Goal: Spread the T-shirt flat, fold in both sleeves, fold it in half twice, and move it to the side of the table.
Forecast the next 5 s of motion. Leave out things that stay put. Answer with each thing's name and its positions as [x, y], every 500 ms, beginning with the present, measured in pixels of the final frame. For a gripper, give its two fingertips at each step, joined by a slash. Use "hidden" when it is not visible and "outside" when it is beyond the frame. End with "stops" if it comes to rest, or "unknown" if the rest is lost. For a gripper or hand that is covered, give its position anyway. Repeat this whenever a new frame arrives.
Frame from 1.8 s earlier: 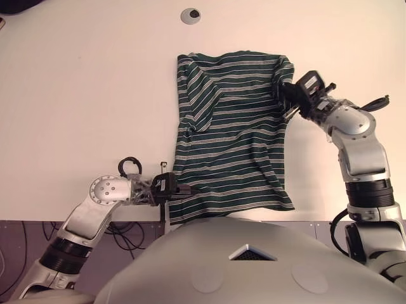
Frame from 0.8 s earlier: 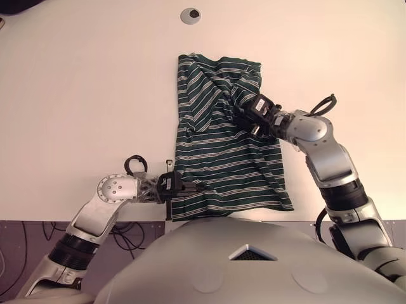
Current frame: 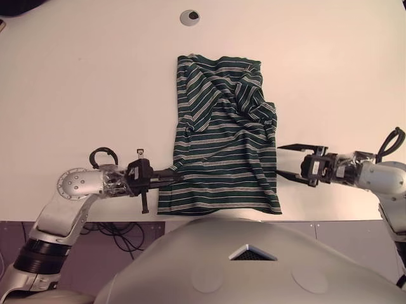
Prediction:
green striped T-shirt: [222, 139] [222, 139] [223, 139] [224, 139] [225, 139] [224, 139] [223, 142] [223, 128] [224, 112] [227, 100] [227, 99]
left gripper: [183, 174]/[183, 177] [151, 175]/[154, 189] [169, 185]/[167, 201] [176, 190]/[174, 199] [182, 194]/[181, 198] [185, 191]/[184, 194] [181, 202]/[181, 205] [181, 149]/[182, 152] [183, 95]/[184, 98] [179, 59]/[180, 62] [184, 73]/[185, 76]
right gripper: [277, 148]/[275, 171] [268, 178]/[271, 198] [270, 182]/[273, 202] [273, 181]/[276, 201] [277, 180]/[279, 200] [261, 185]/[264, 198] [262, 191]/[262, 194] [273, 141]/[272, 144] [274, 94]/[272, 97] [269, 64]/[267, 66] [266, 65]/[265, 68]

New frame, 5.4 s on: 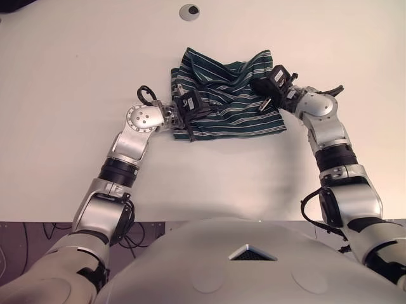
green striped T-shirt: [227, 99] [216, 112] [213, 131] [211, 131] [223, 129] [219, 129] [215, 129] [210, 130] [204, 132] [208, 133] [209, 134]
left gripper: [218, 107]/[218, 110] [177, 104]/[178, 106] [188, 96]/[188, 98] [202, 144]/[202, 147] [200, 149]/[200, 151] [192, 146]/[192, 149] [184, 144]/[184, 146] [176, 141]/[176, 143] [171, 134]/[171, 136] [179, 106]/[184, 122] [166, 147]/[168, 166]
right gripper: [250, 81]/[249, 84] [257, 127]/[257, 130] [249, 135]/[249, 137] [221, 103]/[221, 106] [237, 108]/[236, 111] [237, 111]/[236, 114] [236, 114]/[235, 116] [236, 119]/[236, 122] [241, 135]/[240, 137] [246, 134]/[242, 148] [255, 155]/[250, 177]

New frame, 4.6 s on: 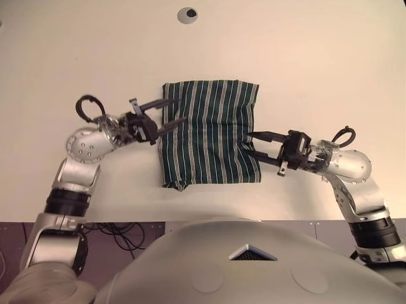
green striped T-shirt: [209, 134] [209, 134] [209, 131] [210, 136] [217, 161] [218, 146] [211, 131] [206, 121] [205, 119] [204, 116] [205, 110]
left gripper: [181, 99]/[187, 118] [162, 159]/[164, 178] [179, 158]/[178, 168] [188, 166]/[187, 168] [175, 182]/[175, 186] [182, 140]/[183, 143] [186, 119]/[187, 122] [183, 112]/[185, 115] [181, 116]/[181, 119] [178, 120]/[178, 122] [180, 117]/[180, 119]
right gripper: [247, 134]/[243, 151] [257, 160]/[251, 183] [241, 157]/[240, 172] [231, 164]/[234, 173] [244, 192]/[243, 197] [246, 150]/[246, 154] [245, 121]/[244, 129] [231, 110]/[230, 119] [209, 107]/[208, 113] [187, 104]/[186, 107] [192, 85]/[190, 88]

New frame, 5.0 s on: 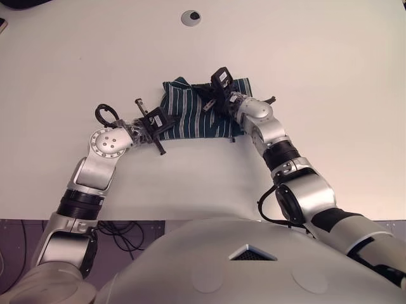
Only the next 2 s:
green striped T-shirt: [205, 110] [235, 92] [330, 121] [368, 133] [368, 134]
left gripper: [180, 117]/[180, 119] [139, 51]/[141, 53] [133, 52]/[136, 53] [131, 60]/[135, 61] [129, 72]/[131, 72]
right gripper: [192, 85]/[190, 88] [228, 69]/[226, 72] [339, 94]/[337, 96] [387, 42]/[383, 42] [307, 37]/[304, 38]

